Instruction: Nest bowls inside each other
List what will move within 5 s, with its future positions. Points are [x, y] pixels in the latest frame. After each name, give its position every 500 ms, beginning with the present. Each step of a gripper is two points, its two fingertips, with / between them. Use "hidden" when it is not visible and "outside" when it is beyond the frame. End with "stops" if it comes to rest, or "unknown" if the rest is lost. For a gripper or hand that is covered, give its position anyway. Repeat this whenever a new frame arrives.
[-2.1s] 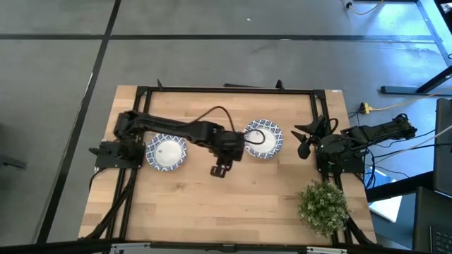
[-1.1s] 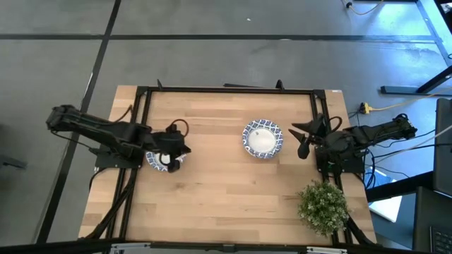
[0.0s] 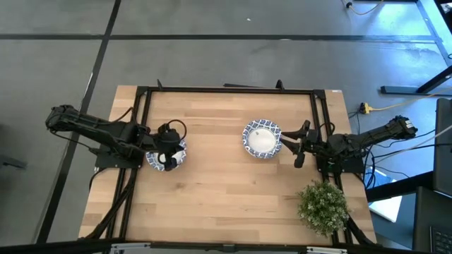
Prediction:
blue and white patterned bowl: [166, 152] [166, 152] [166, 152] [166, 152] [167, 151] [167, 152] [169, 151] [175, 150] [194, 138] [218, 132] [240, 127]
robot's left gripper: [183, 149]/[183, 149] [175, 155]/[176, 158] [175, 159]/[177, 163] [174, 160]/[177, 164] [175, 166]/[177, 170] [174, 166]/[177, 170] [175, 166]/[176, 169] [177, 167]/[177, 167] [194, 153]/[195, 153] [211, 145]/[211, 145] [235, 138]/[235, 138]

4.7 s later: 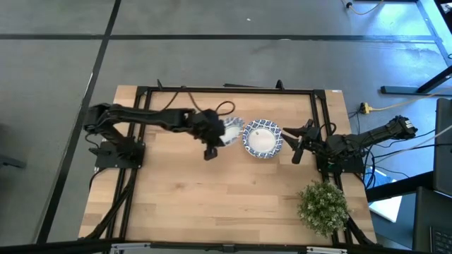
blue and white patterned bowl: [228, 132] [248, 124] [258, 130] [261, 134] stops
robot's left gripper: [224, 145]/[224, 145] [242, 138]/[242, 138] [253, 142]/[253, 142] [255, 144]/[255, 144] [255, 145]/[255, 145] [255, 145]/[255, 147] [258, 143]/[258, 148] [256, 121]/[255, 126] [227, 109]/[227, 114] [195, 98]/[197, 102] [176, 94]/[179, 97]
robot's right gripper: [281, 134]/[284, 129] [281, 135]/[283, 130] [281, 135]/[283, 130] [281, 135]/[283, 130] [281, 135]/[283, 130] [281, 135]/[283, 130] [281, 135]/[283, 130] [282, 134]/[284, 129] [285, 123]/[288, 118] [287, 106]/[291, 101] [291, 91]/[295, 88]

